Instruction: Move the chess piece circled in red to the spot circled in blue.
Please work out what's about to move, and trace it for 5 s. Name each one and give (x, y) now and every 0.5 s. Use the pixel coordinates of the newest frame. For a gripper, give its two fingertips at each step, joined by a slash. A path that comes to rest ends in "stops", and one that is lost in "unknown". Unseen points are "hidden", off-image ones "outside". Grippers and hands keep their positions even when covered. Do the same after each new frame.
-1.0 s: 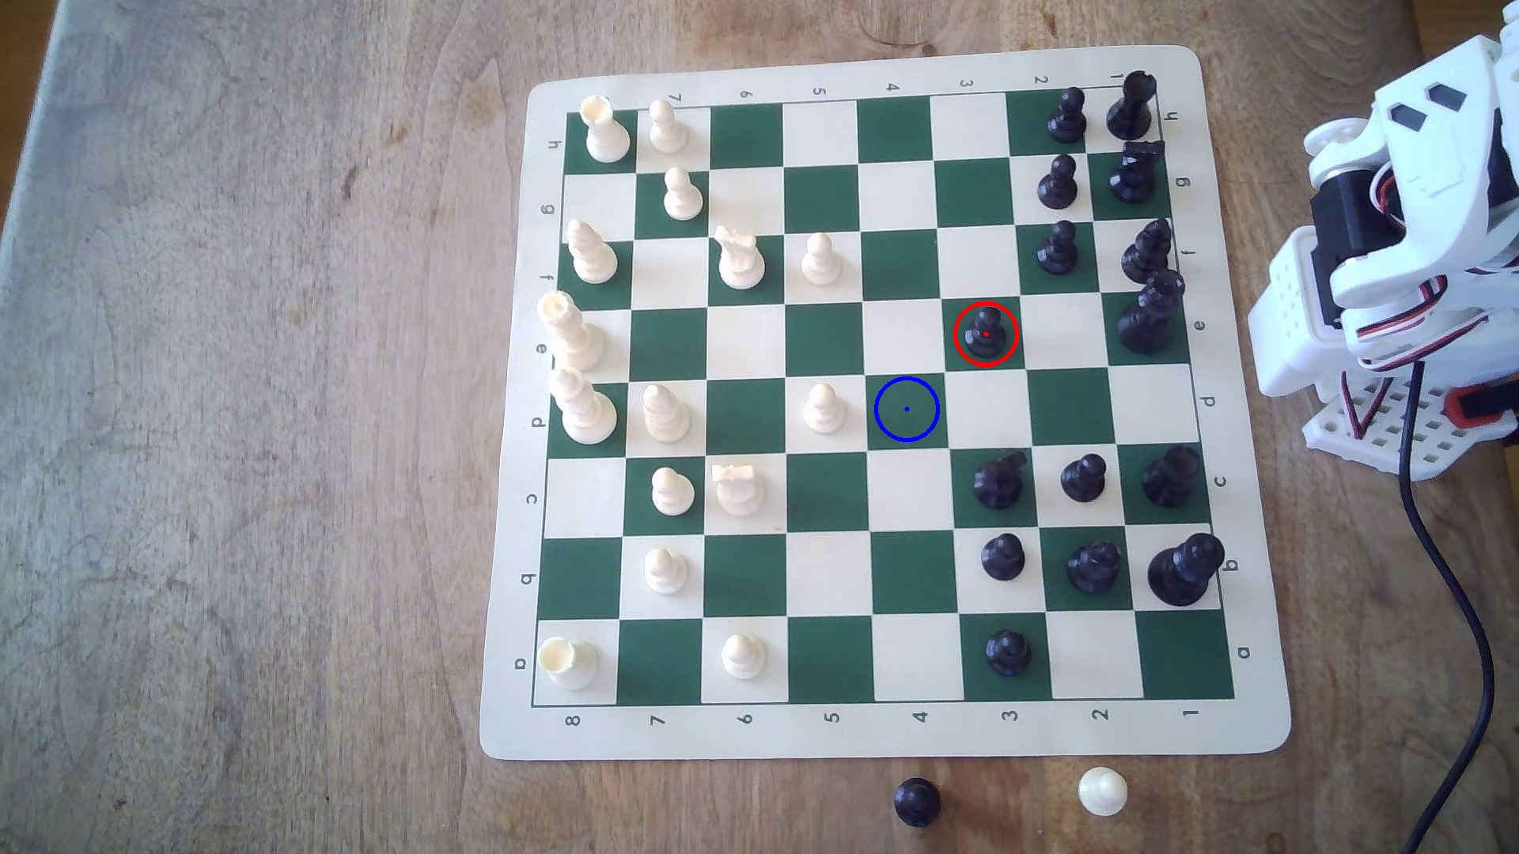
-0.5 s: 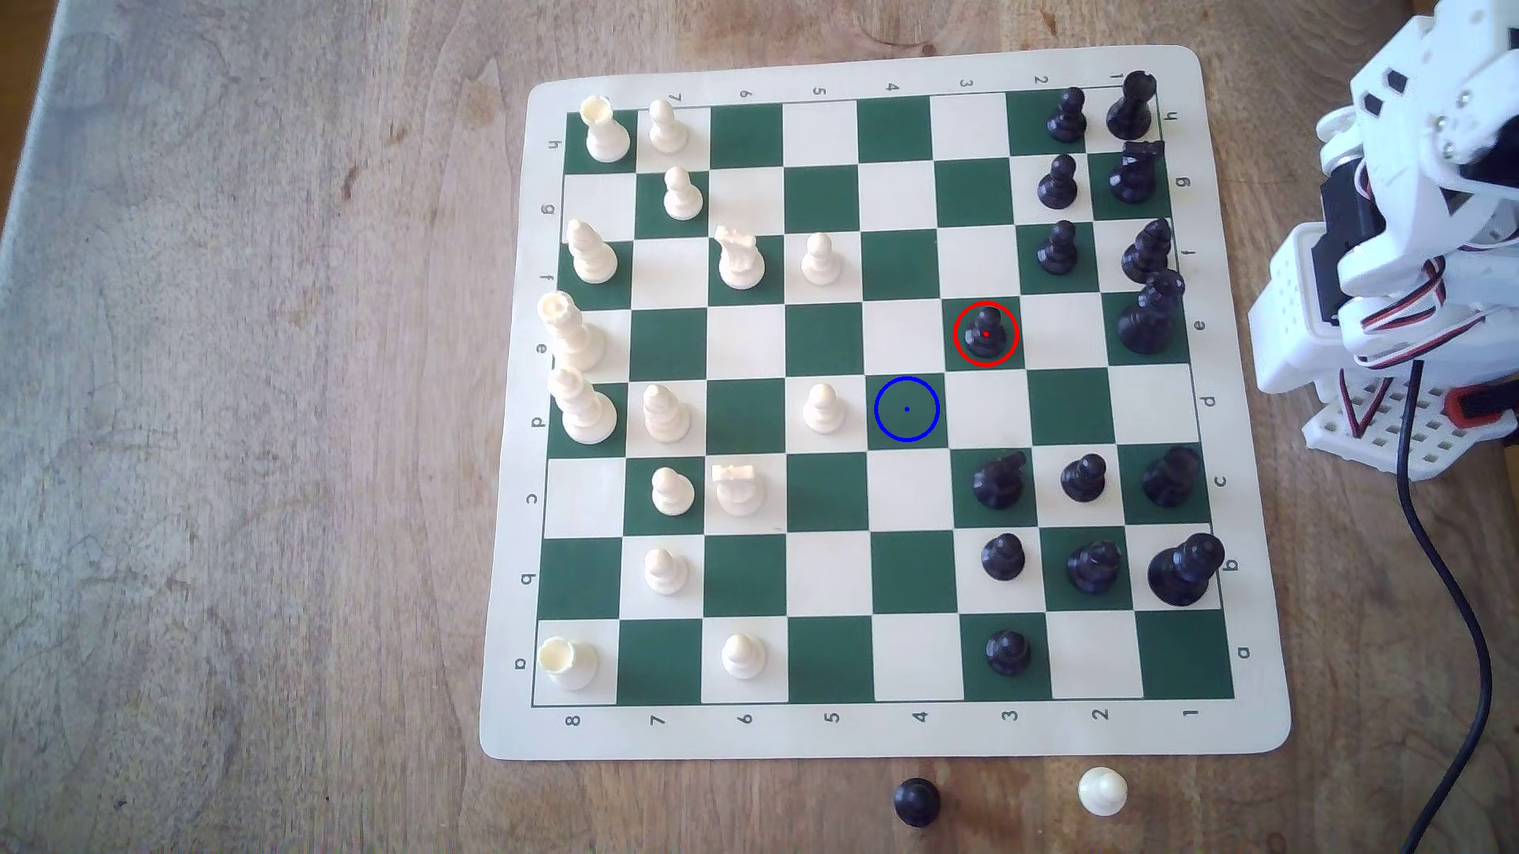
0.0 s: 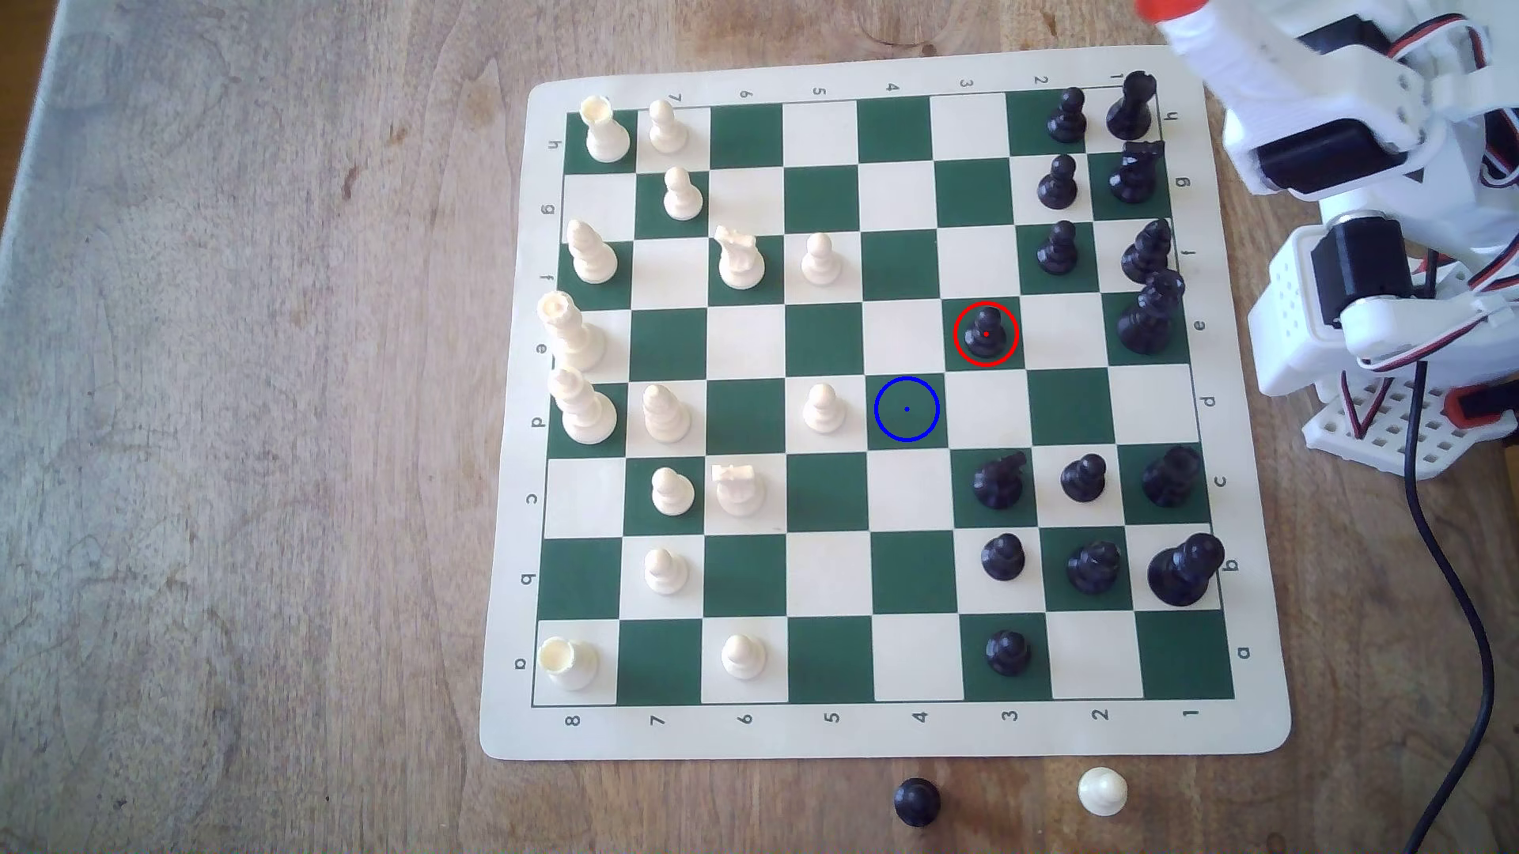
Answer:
gripper: outside (942, 121)/(942, 117) (960, 204)/(967, 170) (992, 232)/(999, 190) (988, 283)/(995, 242) (979, 297)/(989, 258) (971, 318)/(980, 281) (971, 342)/(978, 309) (963, 347)/(970, 316) (969, 351)/(974, 329) (970, 353)/(973, 341)

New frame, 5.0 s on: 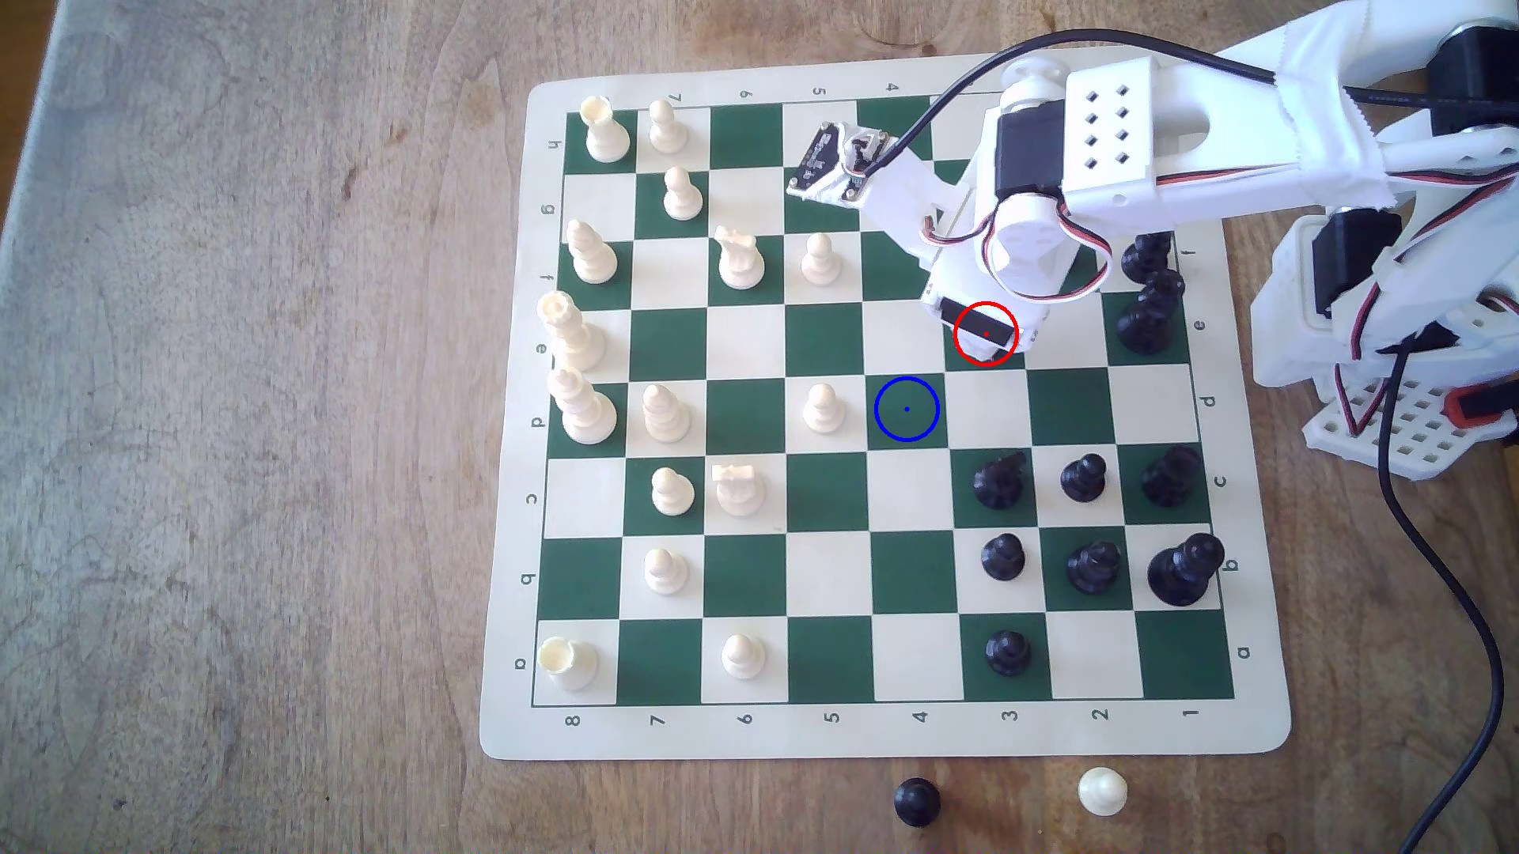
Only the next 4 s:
gripper: (970, 353)/(973, 341) (988, 339)/(990, 326) (930, 418)/(930, 404) (908, 438)/(908, 425) (908, 435)/(908, 422) (893, 431)/(893, 418) stops

